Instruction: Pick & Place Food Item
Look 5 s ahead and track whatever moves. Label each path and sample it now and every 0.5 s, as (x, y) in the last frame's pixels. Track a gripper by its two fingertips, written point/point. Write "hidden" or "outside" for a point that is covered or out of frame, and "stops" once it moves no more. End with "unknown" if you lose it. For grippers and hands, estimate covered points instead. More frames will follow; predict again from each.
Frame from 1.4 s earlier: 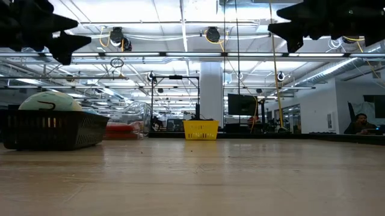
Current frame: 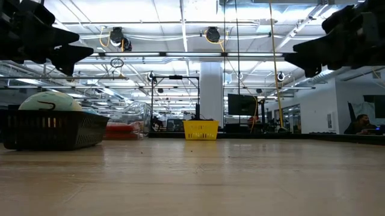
robot's right gripper: (296, 63)/(287, 71) (302, 48)/(292, 56) stops

